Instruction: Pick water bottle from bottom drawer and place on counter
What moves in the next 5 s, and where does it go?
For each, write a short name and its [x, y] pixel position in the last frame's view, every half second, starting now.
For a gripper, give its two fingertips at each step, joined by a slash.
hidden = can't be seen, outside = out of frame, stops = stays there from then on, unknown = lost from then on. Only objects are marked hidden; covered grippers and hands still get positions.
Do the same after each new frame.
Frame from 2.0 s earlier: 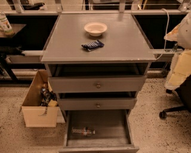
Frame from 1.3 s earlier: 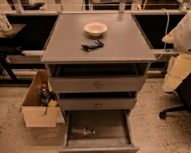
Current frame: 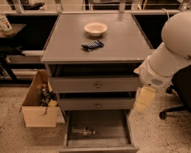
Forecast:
robot gripper: [134, 71]/[137, 112] [124, 78]/[128, 117] [115, 84]/[119, 121] [105, 90]/[110, 125] [95, 96]/[102, 127] [91, 101]/[96, 130] [86, 104]/[89, 132] [86, 105]/[88, 133] [86, 108]/[87, 134] [86, 111]/[86, 136] [86, 113]/[85, 137]

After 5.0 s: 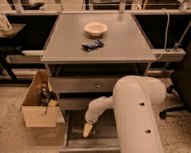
robot gripper: [86, 113]/[85, 137] [83, 115]/[82, 138] [81, 117]/[78, 140] [83, 118]/[81, 141] [86, 119]/[84, 142] [87, 118]/[85, 142] [87, 118]/[85, 142] [84, 117]/[82, 141] [83, 118]/[82, 142] [83, 120]/[81, 144] [83, 124]/[82, 143]

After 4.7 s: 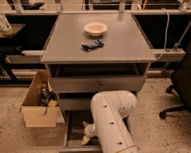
clear plastic water bottle: [83, 131] [83, 132] [82, 132] [82, 133] [82, 133] [82, 135] [82, 137] [80, 140] [78, 143] [78, 143] [75, 141]
robot gripper: [83, 121]/[82, 145] [83, 125]/[82, 142] [83, 127]/[81, 139] [82, 128]/[81, 137] [82, 128]/[81, 137] [83, 130]/[82, 140] [83, 133]/[83, 143] [81, 135]/[81, 145] [79, 137]/[80, 148] [79, 137]/[80, 148] [76, 134]/[78, 146]

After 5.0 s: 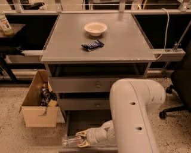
clear plastic water bottle: [75, 141] [67, 133] [64, 128] [64, 125] [64, 121] [65, 118] [66, 114] [72, 104] [78, 92] [77, 91] [83, 85]
robot gripper: [76, 134]/[78, 146] [68, 126]/[71, 137] [66, 120]/[69, 132] [65, 117]/[68, 128] [66, 113]/[68, 125] [67, 110]/[69, 122] [68, 106]/[70, 118] [75, 96]/[77, 109] [82, 83]/[84, 98] [81, 83]/[83, 97] [87, 78]/[87, 92]

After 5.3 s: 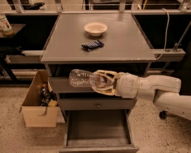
clear plastic water bottle: [89, 80] [100, 71] [105, 64] [108, 54] [111, 48] [113, 44] [114, 39] [113, 37] stops
robot gripper: [94, 73]/[92, 88] [104, 65]/[101, 80] [110, 57]/[106, 73] [114, 48]/[111, 64] [116, 43]/[113, 59] [118, 39]/[115, 55] [120, 36]/[117, 50] [119, 33]/[116, 46] [119, 32]/[115, 45] stops

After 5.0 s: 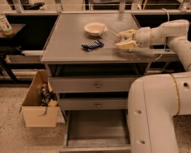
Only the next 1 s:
clear plastic water bottle: [114, 36] [113, 40] [113, 43]
robot gripper: [119, 33]/[115, 45] [122, 33]/[119, 51] [125, 32]/[122, 58]

